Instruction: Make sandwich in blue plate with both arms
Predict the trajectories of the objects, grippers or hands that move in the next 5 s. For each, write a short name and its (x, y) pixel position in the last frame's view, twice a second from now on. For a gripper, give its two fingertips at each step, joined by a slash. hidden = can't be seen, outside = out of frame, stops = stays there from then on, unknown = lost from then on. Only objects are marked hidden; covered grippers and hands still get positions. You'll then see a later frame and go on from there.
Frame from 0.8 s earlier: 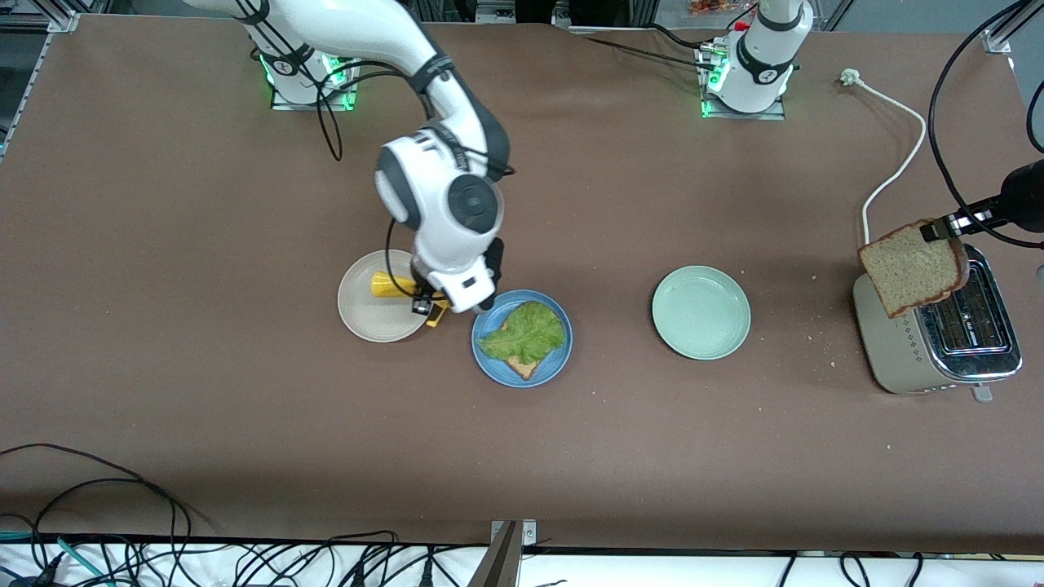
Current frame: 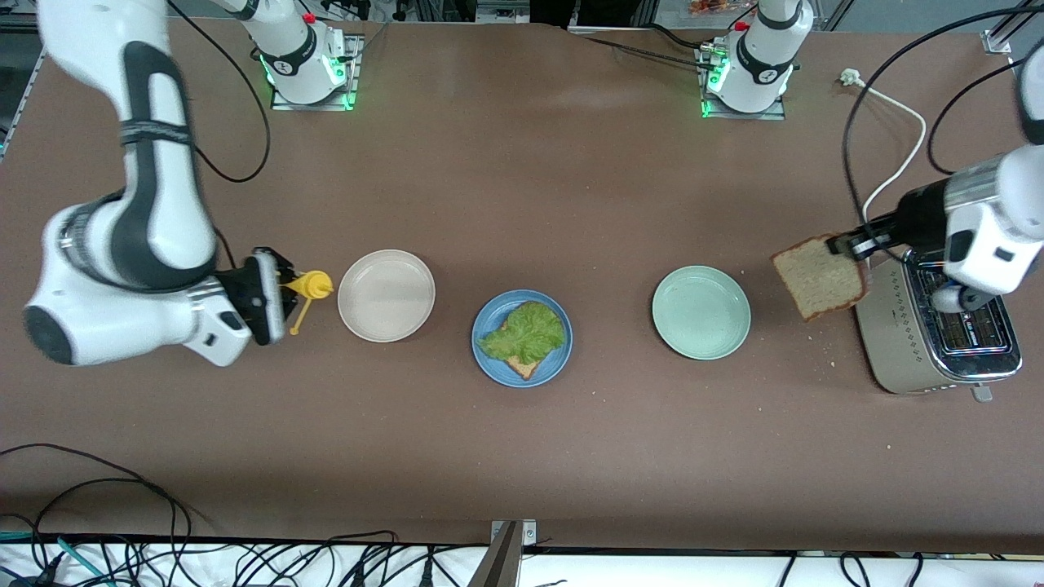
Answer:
yellow mustard bottle: (305, 285) (276, 270) (281, 269) (289, 269) stops
slice of brown bread: (819, 276) (727, 305) (663, 322) (600, 339) (537, 355) (525, 352) (514, 349) stops
robot's left gripper: (826, 246)/(830, 244) (729, 276)/(733, 272) (648, 309)/(651, 305) (571, 324)/(573, 320) (529, 330)/(532, 327) (517, 325)/(520, 322) (504, 323)/(507, 320) (501, 321)/(504, 318) (503, 322)/(505, 319) (506, 322)/(509, 319) (516, 311)/(518, 309)
robot's right gripper: (308, 280)/(308, 278) (283, 267)/(282, 265) (293, 265)/(292, 263) (306, 266)/(305, 264) (306, 276)/(299, 259) (266, 300)/(254, 258) (205, 307)/(198, 259) (145, 304)/(155, 256) (101, 270)/(139, 234) (103, 230)/(158, 223) (84, 210)/(142, 217)

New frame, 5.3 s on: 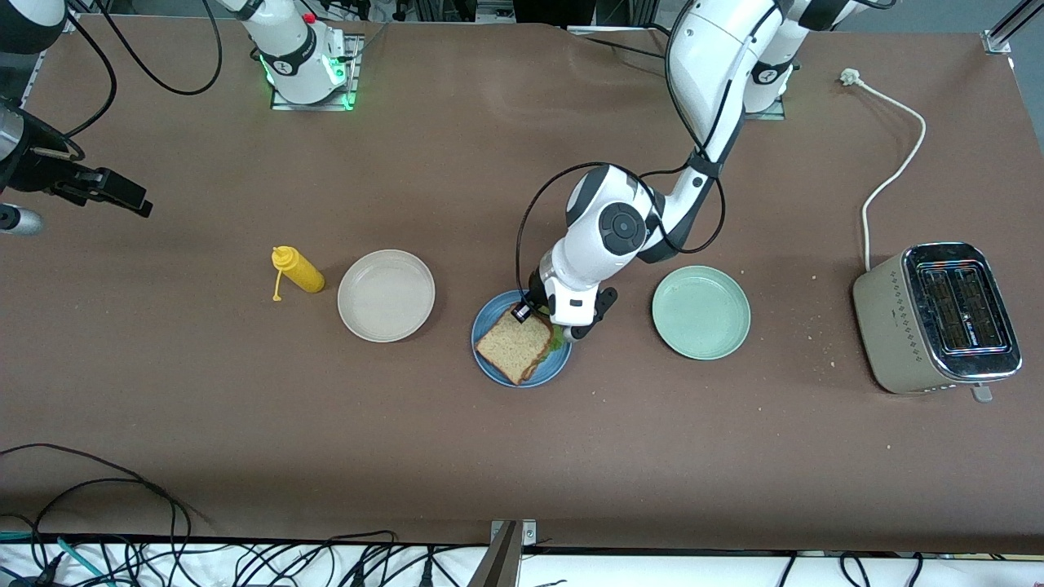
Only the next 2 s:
robot's left gripper: (516, 312)/(521, 306) (512, 314)/(536, 289) (551, 309)/(582, 276) (680, 287)/(719, 251) (809, 279)/(855, 248)

